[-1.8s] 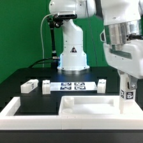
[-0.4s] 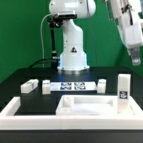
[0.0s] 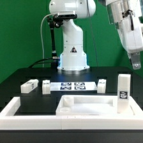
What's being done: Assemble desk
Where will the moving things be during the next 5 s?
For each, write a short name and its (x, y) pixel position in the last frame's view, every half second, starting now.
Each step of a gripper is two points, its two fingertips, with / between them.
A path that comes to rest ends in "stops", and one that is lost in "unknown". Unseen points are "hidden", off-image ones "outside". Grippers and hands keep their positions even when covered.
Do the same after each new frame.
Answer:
robot gripper: (133, 63)/(137, 69) (128, 62)/(138, 65) (124, 62)/(140, 63) (117, 69)/(137, 69) (108, 76)/(131, 76) (93, 81)/(114, 81) (91, 86)/(112, 85) (90, 87)/(109, 86) (91, 87)/(110, 87) (93, 88)/(109, 87) (95, 88)/(106, 87)

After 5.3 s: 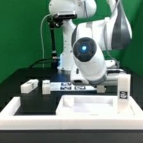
white desk leg: (101, 86) (96, 77) (93, 69) (81, 62) (75, 65) (65, 63) (60, 70) (55, 77) (60, 84) (63, 87) (64, 90)
robot gripper: (96, 88)/(105, 87) (91, 78)/(101, 77) (86, 70)/(98, 69) (73, 56)/(87, 54) (66, 56)/(81, 53) (56, 51)/(71, 49) (51, 57)/(67, 56) (46, 63)/(63, 62) (52, 71)/(68, 71) (55, 74)/(71, 74) (56, 77)/(73, 77)

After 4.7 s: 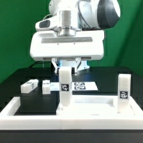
white desk leg: (124, 94) (122, 94) (121, 94) (121, 94) (121, 94) (121, 94) (121, 94) (121, 94) (126, 93) stops
white desk leg: (65, 88) (63, 91) (64, 92) stops
white desk top: (96, 106) (93, 107) (92, 107) (92, 107) (92, 107) (92, 107) (92, 107) (92, 107) (98, 106) stops
robot gripper: (57, 75)/(74, 75) (56, 78)/(72, 78) (52, 79)/(75, 80) (51, 78)/(79, 78) (52, 76)/(81, 74) (54, 75)/(83, 70) (55, 82)/(83, 78) (55, 82)/(79, 78) (57, 82)/(71, 80) (61, 81)/(71, 84) (58, 82)/(72, 84)

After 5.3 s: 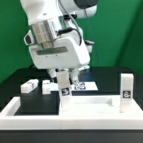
robot gripper: (56, 83)/(73, 85) (55, 84)/(75, 83) (58, 84)/(73, 82) (58, 84)/(72, 84) (57, 83)/(71, 85) (56, 83)/(71, 86) (53, 86)/(74, 86) (56, 86)/(71, 85) (57, 85)/(67, 87) (57, 86)/(71, 88) (57, 87)/(75, 88)

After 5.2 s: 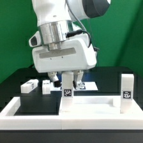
robot gripper: (57, 87)/(76, 88) (60, 86)/(73, 89) (62, 85)/(69, 89) (64, 84)/(66, 89) (62, 83)/(78, 86) (59, 85)/(82, 84) (61, 86)/(82, 84) (59, 84)/(70, 87) (66, 85)/(67, 90) (61, 85)/(77, 89) (57, 85)/(82, 85)

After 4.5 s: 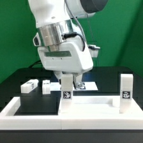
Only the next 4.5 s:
robot gripper: (61, 85)/(77, 89) (57, 85)/(82, 85) (58, 85)/(80, 85) (62, 84)/(75, 86) (62, 84)/(76, 87) (62, 84)/(77, 88) (59, 86)/(78, 88) (55, 88)/(78, 87) (58, 88)/(71, 89) (66, 86)/(67, 91)

